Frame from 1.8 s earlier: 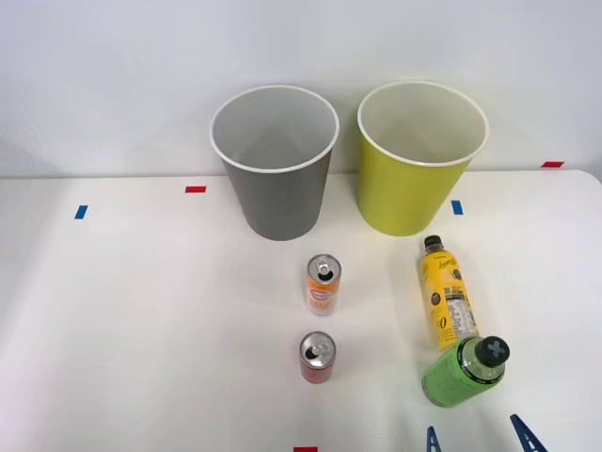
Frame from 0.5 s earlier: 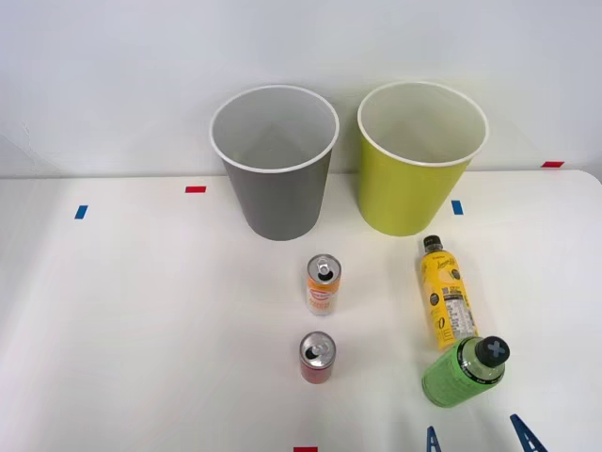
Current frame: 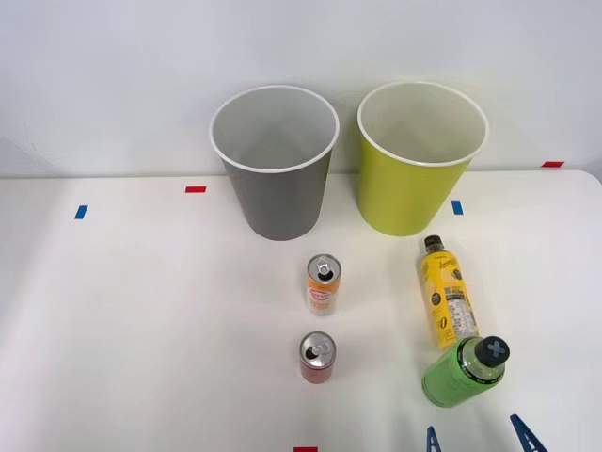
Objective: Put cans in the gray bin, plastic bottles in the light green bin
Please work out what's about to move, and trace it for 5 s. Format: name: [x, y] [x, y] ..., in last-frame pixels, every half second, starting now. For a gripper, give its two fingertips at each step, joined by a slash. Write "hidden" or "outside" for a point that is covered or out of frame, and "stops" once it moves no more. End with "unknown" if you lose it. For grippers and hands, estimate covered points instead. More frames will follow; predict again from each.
robot's right gripper: [435, 432]/[512, 421] [435, 432]/[512, 421] [435, 432]/[512, 421] [435, 432]/[512, 421] [435, 432]/[512, 421] [435, 432]/[512, 421] [434, 432]/[511, 421] [439, 422]/[516, 411] [451, 415]/[529, 404] [435, 384]/[509, 372] [425, 351]/[495, 337]

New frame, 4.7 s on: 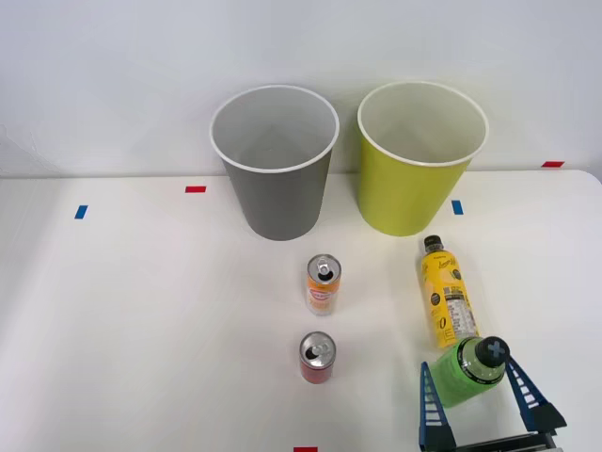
green plastic bottle with black cap: [465, 372] [467, 371] [469, 371] [471, 365] [466, 334] [459, 246] [465, 146] [478, 74] [457, 52] [439, 75] [423, 105]
robot's right gripper: [428, 367]/[499, 354] [425, 348]/[493, 332] [447, 347]/[472, 341] [459, 343]/[472, 340] [447, 311]/[461, 307] [439, 216]/[454, 213] [446, 118]/[461, 115] [466, 47]/[481, 47] [448, 28]/[462, 29] [433, 25]/[446, 26] [420, 26]/[459, 26]

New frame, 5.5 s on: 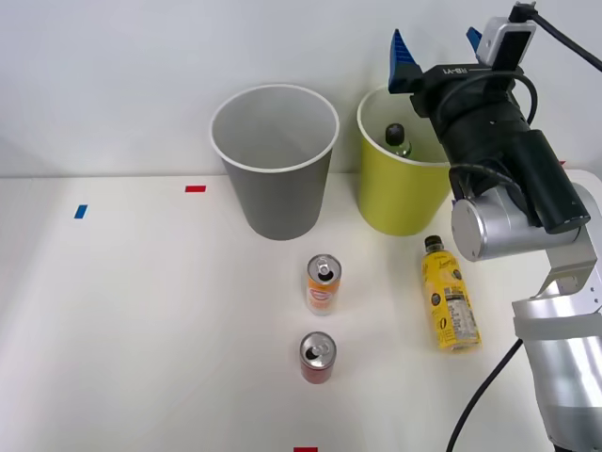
green plastic bottle with black cap: [401, 169] [425, 168] stops
robot's right gripper: [401, 34]/[469, 32] [415, 63]/[488, 54] [430, 128]/[507, 117] [459, 219]/[541, 212] [485, 298]/[570, 295] [494, 336]/[578, 338] [503, 367]/[587, 376] [504, 405]/[595, 417] [500, 434]/outside outside outside

